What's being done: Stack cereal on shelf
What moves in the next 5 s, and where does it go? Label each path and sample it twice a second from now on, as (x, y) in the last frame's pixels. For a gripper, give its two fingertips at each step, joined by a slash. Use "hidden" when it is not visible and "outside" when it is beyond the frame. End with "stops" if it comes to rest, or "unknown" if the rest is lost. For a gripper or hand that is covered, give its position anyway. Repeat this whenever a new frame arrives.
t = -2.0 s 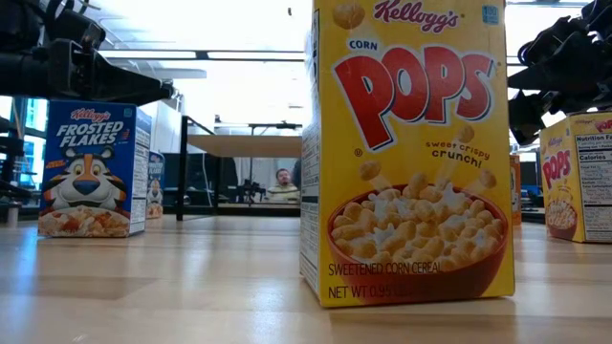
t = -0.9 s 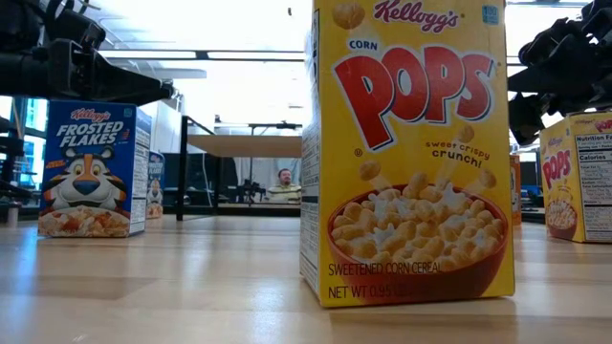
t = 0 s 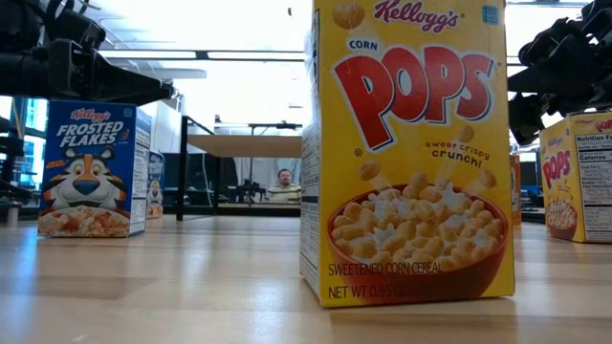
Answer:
robot's right gripper: (498, 89)/(478, 114) (499, 89)/(477, 114) (510, 54)/(471, 91) outside/(470, 48) outside outside/(430, 3) outside outside outside outside/(357, 23) (449, 53)/(364, 53)

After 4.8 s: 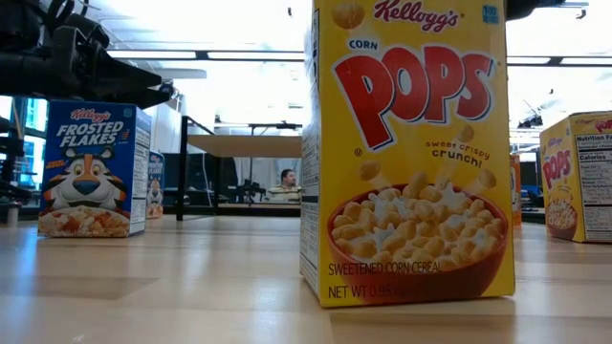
robot's right gripper: (437, 36)/(358, 50) (433, 86)/(361, 65) (446, 47)/(365, 36) (436, 100)/(356, 84) (446, 120)/(364, 103) (437, 144)/(358, 122) (422, 146)/(363, 127) (432, 143)/(378, 128) (431, 143)/(387, 132) (447, 135)/(408, 132) (429, 46)/(400, 58)

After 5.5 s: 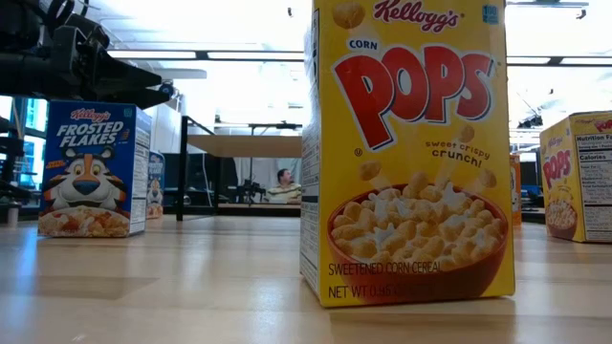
robot's right gripper: (393, 30)/(379, 41) (373, 55)/(368, 60) (369, 69)/(366, 69) (365, 90)/(363, 90) (371, 99)/(368, 99) (368, 106)/(366, 107) (367, 106)/(364, 107) (365, 106)/(361, 107) (362, 97)/(359, 96) (364, 73)/(363, 72) (388, 19)/(387, 29)

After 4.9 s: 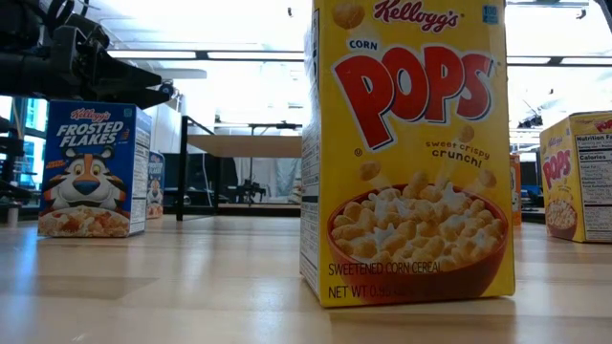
robot's left gripper: (171, 98)/(163, 84) (171, 98)/(163, 84) (171, 98)/(163, 83) (171, 98)/(163, 84) (171, 97)/(163, 83) (171, 94)/(163, 80) (171, 89)/(164, 70) (170, 67)/(161, 45) (168, 51)/(159, 27) (199, 31)/(193, 5) (245, 24)/outside
robot's right gripper: (381, 30)/(381, 38) outside outside/(423, 16) (442, 44)/(439, 63) (453, 71)/(446, 89) (477, 83)/(467, 97) (492, 66)/(475, 79) (500, 69)/(481, 83) (498, 85)/(480, 97) stops

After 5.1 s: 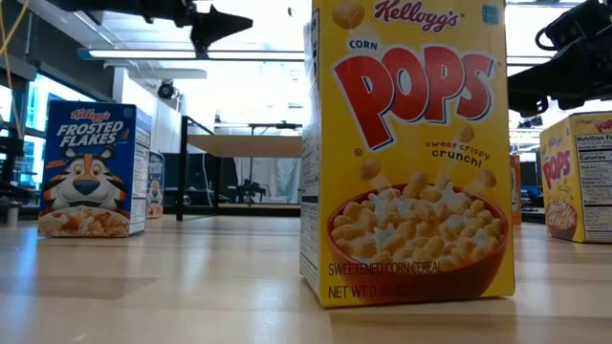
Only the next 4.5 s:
robot's left gripper: (254, 23)/outside (287, 47)/(286, 21) (323, 75)/(327, 52) (338, 73)/(343, 47) (327, 93)/(333, 74) (332, 124)/(340, 110) (332, 138)/(340, 125) (331, 139)/(336, 132) (331, 131)/(335, 125) (312, 77)/(315, 71)

